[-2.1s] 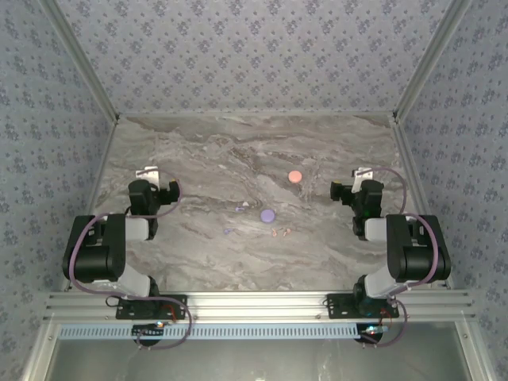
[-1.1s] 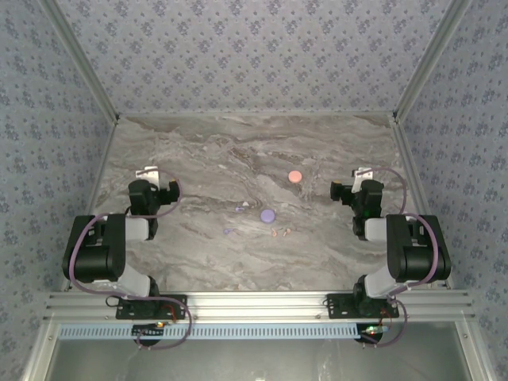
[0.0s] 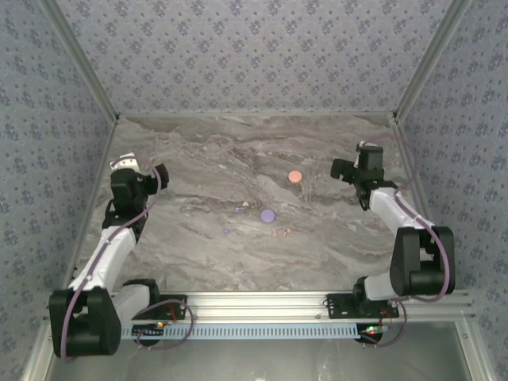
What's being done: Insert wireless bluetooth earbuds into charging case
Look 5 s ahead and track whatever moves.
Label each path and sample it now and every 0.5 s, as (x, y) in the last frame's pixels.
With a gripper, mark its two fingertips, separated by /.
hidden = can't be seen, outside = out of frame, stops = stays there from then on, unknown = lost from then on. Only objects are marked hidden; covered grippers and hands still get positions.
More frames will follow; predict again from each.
pink round charging case: (295, 176) (295, 176) (295, 176) (296, 176) (289, 178) (274, 183) (266, 187) stops
robot's left gripper: (131, 173)/(159, 165) (153, 189)/(179, 181) (160, 197)/(185, 188) (161, 196)/(186, 187) (161, 197)/(186, 187) (164, 198)/(189, 189) (173, 200)/(196, 191) (203, 186)/(220, 183) (239, 174)/(245, 174) (251, 179)/(254, 179) (256, 182)/(259, 181)
robot's right gripper: (339, 161)/(366, 166) (296, 166)/(317, 166) (287, 172)/(306, 170) (286, 174)/(302, 172) (285, 174)/(296, 172) (262, 182)/(272, 176) (254, 187)/(267, 178) (267, 175)/(282, 169) (274, 183)/(280, 183) (269, 190)/(273, 190) (268, 188)/(272, 188)

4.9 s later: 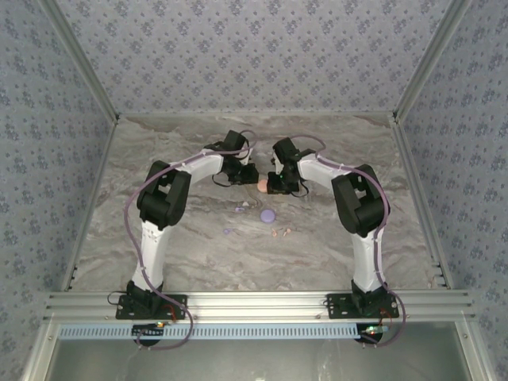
pink round charging case: (264, 186) (263, 185) (262, 185) (263, 185) (263, 185) (263, 184) (261, 180) (256, 173) (251, 165) stops
robot's left gripper: (256, 181)/(259, 181) (255, 186)/(258, 186) (247, 187)/(253, 187) (244, 185)/(254, 181) (251, 188)/(260, 183) (255, 188)/(263, 183) (258, 185)/(265, 181) (262, 184)/(266, 181) (251, 170)/(254, 169) (250, 163)/(253, 164) (251, 163)/(252, 166)
robot's right gripper: (268, 188)/(272, 188) (269, 184)/(273, 184) (271, 182)/(276, 182) (268, 175)/(275, 176) (263, 177)/(269, 177) (266, 176)/(269, 177) (266, 177)/(269, 178) (267, 178)/(272, 179) (279, 160)/(288, 161) (272, 158)/(280, 154) (260, 164)/(264, 157)

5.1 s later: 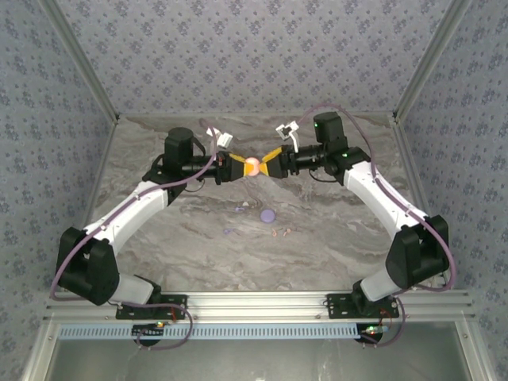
robot's left gripper: (251, 164)/(252, 166) (253, 166)/(255, 168) (252, 165)/(255, 169) (252, 168)/(255, 172) (254, 168)/(256, 171) (256, 169)/(257, 172) (254, 171)/(255, 175) (257, 172)/(259, 176) (257, 172)/(259, 176) (259, 178)/(260, 182) (254, 173)/(256, 176)
robot's right gripper: (259, 165)/(262, 157) (256, 167)/(258, 162) (256, 166)/(257, 163) (257, 163)/(258, 160) (257, 163)/(258, 161) (257, 166)/(259, 161) (262, 166)/(269, 157) (259, 172)/(267, 162) (260, 170)/(268, 161) (262, 166)/(272, 157) (272, 163)/(285, 154)

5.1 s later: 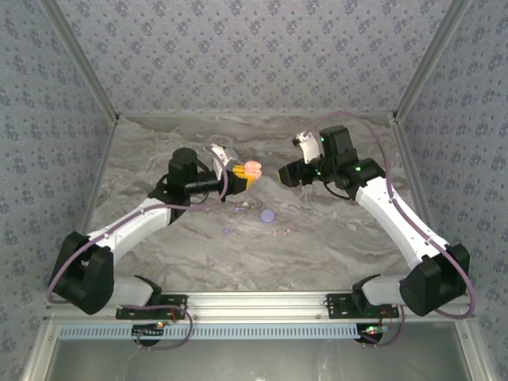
pink round charging case: (252, 171) (251, 175) (251, 178) stops
pink earbud: (287, 232) (287, 232) (287, 232) hidden hidden hidden hidden hidden (303, 207) stops
robot's left gripper: (252, 173)/(254, 176) (251, 178)/(253, 182) (251, 181)/(253, 184) (250, 181)/(252, 185) stops
robot's right gripper: (278, 168)/(292, 160) (283, 210)/(292, 207) (278, 229)/(285, 227) (278, 235)/(287, 233) (279, 231)/(287, 229) (279, 230)/(285, 229) (286, 225)/(288, 224) (299, 205)/(301, 205) (294, 204)/(305, 204) (293, 194)/(304, 194) (294, 198)/(304, 197)

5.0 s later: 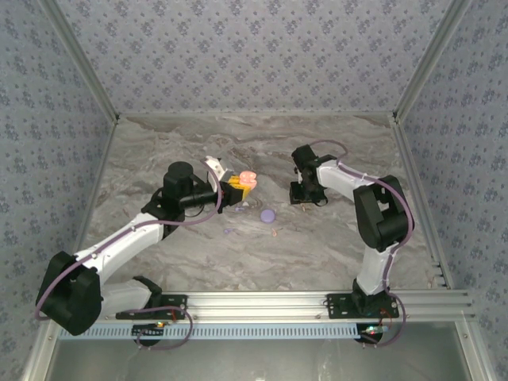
robot's left gripper: (247, 183)/(249, 186) (247, 183)/(249, 186) (247, 183)/(249, 186) (247, 183)/(249, 186) (248, 184)/(250, 187) (251, 186)/(254, 188) (252, 184)/(255, 186) (256, 186)/(258, 188) (257, 185)/(260, 188) stops
robot's right gripper: (294, 197)/(304, 197) (295, 199)/(304, 198) (297, 200)/(304, 199) (298, 200)/(304, 199) (298, 200)/(303, 199) (292, 195)/(297, 195) (283, 181)/(288, 181) (275, 171)/(279, 170) (264, 167)/(268, 166) (258, 164)/(262, 163) (256, 164)/(261, 162)

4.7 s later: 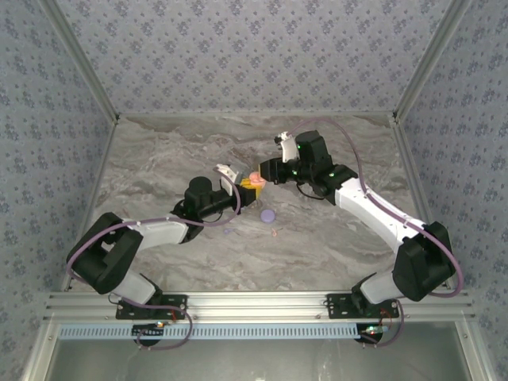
pink round charging case: (257, 179) (257, 179) (257, 178) (257, 178) (256, 178) (255, 178) (255, 179) (255, 179) (255, 180) (252, 178) (244, 178)
robot's left gripper: (258, 183)/(261, 186) (258, 182)/(261, 185) (258, 182)/(261, 184) (259, 183)/(261, 185) (257, 181)/(260, 183) (257, 180)/(259, 183) (256, 182)/(259, 184) (256, 182)/(259, 185) (256, 183)/(259, 186) (253, 182)/(256, 184) (243, 180)/(246, 183)
robot's right gripper: (257, 164)/(262, 162) (256, 164)/(261, 162) (255, 164)/(260, 163) (254, 165)/(259, 164) (253, 166)/(258, 165) (254, 168)/(259, 166) (253, 171)/(263, 168) (253, 172)/(260, 170) (252, 174)/(259, 171) (256, 172)/(267, 168) (276, 180)/(289, 175)

